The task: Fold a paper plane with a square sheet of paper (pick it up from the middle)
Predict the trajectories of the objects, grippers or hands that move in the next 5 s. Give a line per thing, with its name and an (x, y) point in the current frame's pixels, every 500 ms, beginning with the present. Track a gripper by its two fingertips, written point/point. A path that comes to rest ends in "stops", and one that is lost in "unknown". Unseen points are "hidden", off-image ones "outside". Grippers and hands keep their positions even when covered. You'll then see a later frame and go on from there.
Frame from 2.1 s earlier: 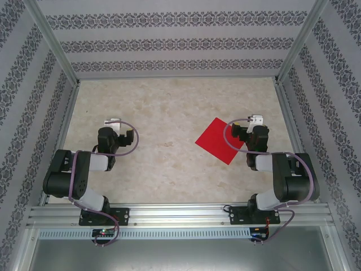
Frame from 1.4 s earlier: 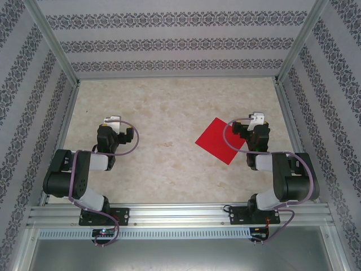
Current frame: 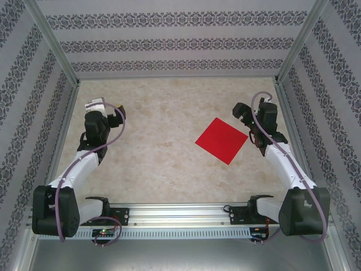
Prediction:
red square paper: (222, 141) (222, 141) (217, 141) (207, 145) (199, 149) (197, 148) (193, 148) stops
robot's left gripper: (98, 112)/(118, 107) (113, 125)/(128, 116) (123, 132)/(136, 123) (125, 135)/(139, 126) (137, 140)/(152, 134) (143, 142)/(158, 138) (142, 141)/(158, 138) (138, 137)/(155, 133) stops
robot's right gripper: (237, 107)/(251, 116) (199, 127)/(214, 135) (193, 133)/(208, 139) (173, 150)/(188, 149) (186, 147)/(203, 147) (186, 145)/(201, 147) (180, 148)/(195, 145) (180, 142)/(199, 145) (180, 148)/(198, 149) (180, 149)/(199, 146) (183, 141)/(201, 140)

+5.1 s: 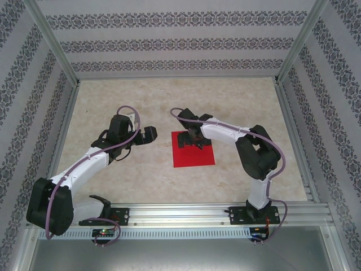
red square paper: (192, 148) (192, 148) (192, 148) (192, 148) (192, 148) (192, 148) (192, 148) (189, 148) (185, 148) (181, 147) (182, 148)
robot's left gripper: (138, 136)/(155, 132) (140, 136)/(156, 132) (141, 136)/(157, 133) (141, 137)/(157, 134) (143, 140)/(159, 136) (144, 140)/(159, 136) (144, 140)/(159, 136) (144, 140)/(159, 136) (143, 139)/(159, 135) (146, 139)/(161, 136) (151, 140)/(167, 137)
robot's right gripper: (183, 144)/(202, 143) (181, 148)/(199, 146) (181, 149)/(199, 147) (183, 146)/(201, 144) (182, 148)/(200, 146) (182, 147)/(198, 146) (182, 147)/(198, 146) (185, 146)/(195, 145) (180, 131)/(187, 134) (180, 143)/(187, 147) (183, 145)/(193, 150)

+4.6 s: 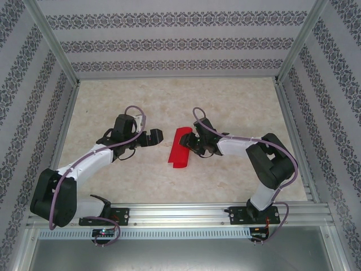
robot's left gripper: (147, 139)/(162, 136) (152, 140)/(167, 138) (153, 141)/(167, 139) (154, 141)/(168, 139) (155, 142)/(167, 140) (156, 144)/(167, 142) (166, 146)/(168, 145) (172, 150)/(173, 150) (177, 151)/(177, 151) stops
robot's right gripper: (181, 143)/(188, 148) (184, 145)/(194, 150) (186, 147)/(197, 151) stops

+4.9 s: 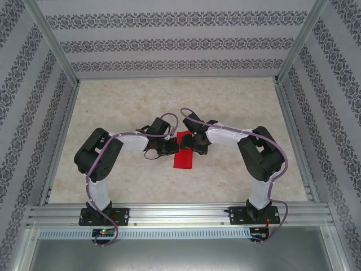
robot's right gripper: (185, 148)/(198, 151) (187, 136)/(192, 139) (186, 148)/(186, 148) (187, 153)/(188, 153) (187, 150)/(189, 151) (187, 160)/(188, 161) (185, 157)/(187, 158) (187, 165)/(188, 166) (188, 168)/(189, 169) (191, 146)/(192, 147) (190, 153)/(192, 154)

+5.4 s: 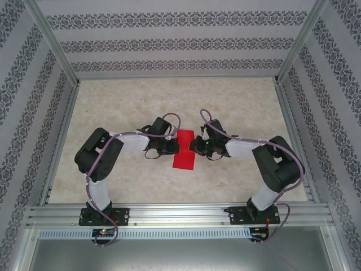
robot's right gripper: (189, 149)/(191, 150) (189, 147)/(191, 148) (188, 139)/(190, 140) (189, 143)/(191, 144) (189, 138)/(190, 138) (191, 138)/(191, 139) (190, 136)/(191, 137) (191, 131)/(192, 131) (192, 135)/(193, 136) (192, 135)/(192, 135) (194, 125)/(196, 126)

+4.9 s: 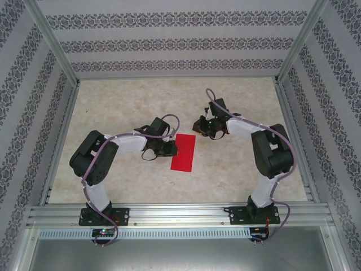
robot's left gripper: (175, 154)/(176, 154) (165, 143)/(167, 143) (177, 148)/(180, 147) (180, 153)/(181, 152) (179, 153)/(180, 153) (179, 153)/(180, 153) (179, 154)/(179, 153) (179, 154)/(179, 154) (179, 154)/(179, 154) (178, 154)/(179, 153) (164, 147)/(172, 145)
robot's right gripper: (193, 130)/(195, 131) (189, 146)/(191, 146) (187, 163)/(188, 164) (185, 167)/(186, 168) (185, 169)/(187, 170) (187, 151)/(189, 152) (187, 151)/(189, 152) (188, 137)/(189, 138) (188, 133)/(190, 134) (189, 134)/(191, 136) (186, 140)/(193, 143)

